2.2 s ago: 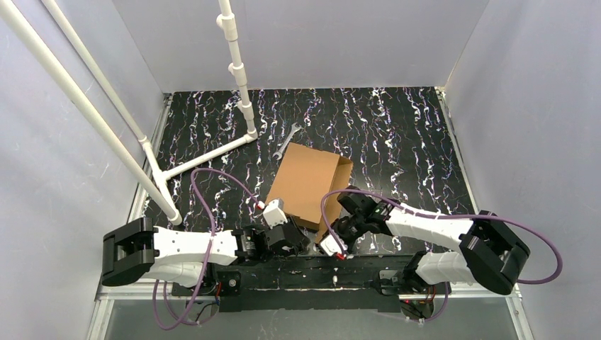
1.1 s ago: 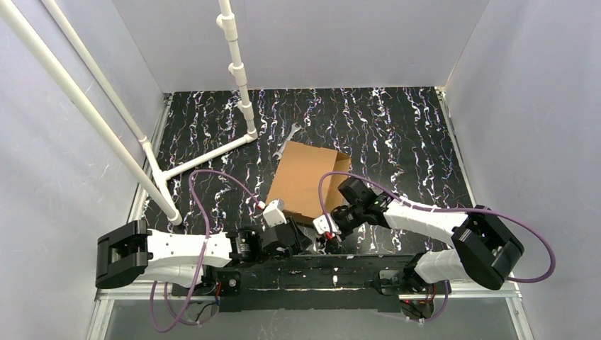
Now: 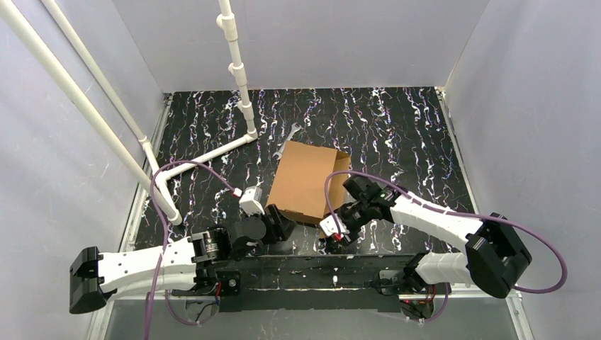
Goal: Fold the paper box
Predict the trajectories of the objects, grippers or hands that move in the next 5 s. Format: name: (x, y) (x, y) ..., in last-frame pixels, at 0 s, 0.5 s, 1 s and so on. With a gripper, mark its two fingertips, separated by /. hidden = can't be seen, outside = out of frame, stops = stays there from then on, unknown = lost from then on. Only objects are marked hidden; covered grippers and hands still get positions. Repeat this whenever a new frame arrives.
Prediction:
brown cardboard box: (310, 183) (310, 183) (310, 183) (313, 181) (316, 179) (320, 177) (326, 175) (330, 173) stops
robot's left gripper: (283, 224)/(296, 224) (272, 214)/(285, 211) (270, 210)/(282, 207) (264, 208)/(276, 206) (271, 198)/(284, 198) (279, 195)/(293, 199) (289, 189)/(301, 193) (291, 190)/(301, 192) (290, 190)/(300, 191) (286, 190)/(297, 190) (283, 191)/(294, 192)
robot's right gripper: (334, 244)/(325, 229) (328, 238)/(323, 228) (326, 238)/(323, 233) (325, 230)/(325, 229) (333, 222)/(332, 221) (340, 219)/(340, 219) (345, 218)/(345, 216) (349, 218)/(348, 216) (355, 221)/(354, 215) (356, 220)/(355, 217) (355, 211)/(355, 211)

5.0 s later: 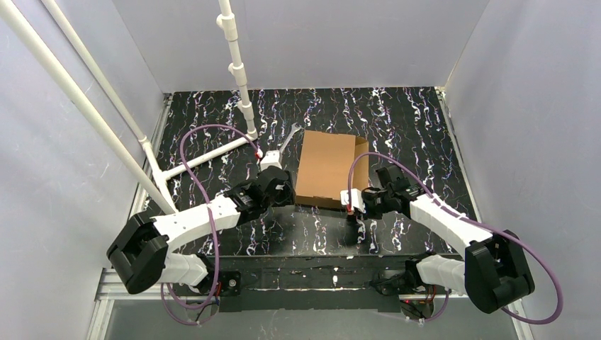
robot's left gripper: (283, 193)/(294, 193) (285, 189)/(301, 192) (288, 183)/(306, 184) (295, 185)/(306, 185) (299, 184)/(307, 184) (299, 183)/(307, 183) stops
robot's right gripper: (355, 214)/(355, 214) (357, 209)/(357, 209) (358, 208)/(358, 208) (359, 207)/(359, 207) (362, 206)/(362, 206) (362, 201)/(362, 201) (364, 200)/(364, 200) (365, 196)/(365, 196) stops

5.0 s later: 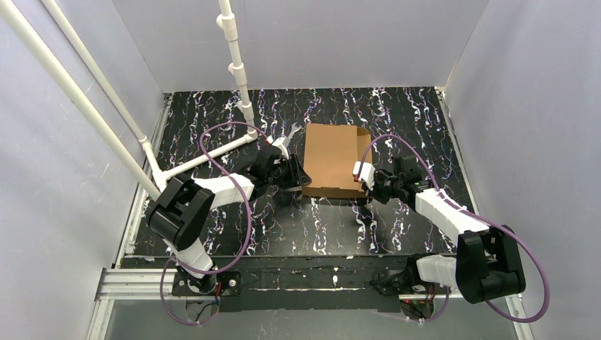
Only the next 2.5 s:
robot's left gripper: (303, 182)/(310, 181) (304, 181)/(311, 181) (305, 181)/(311, 180) (305, 181)/(311, 180) (299, 187)/(311, 185) (285, 182)/(305, 180)
robot's right gripper: (364, 193)/(364, 193) (364, 191)/(364, 191) (359, 190)/(359, 190) (362, 197)/(364, 189) (379, 179)/(385, 174) (383, 172)/(385, 172)

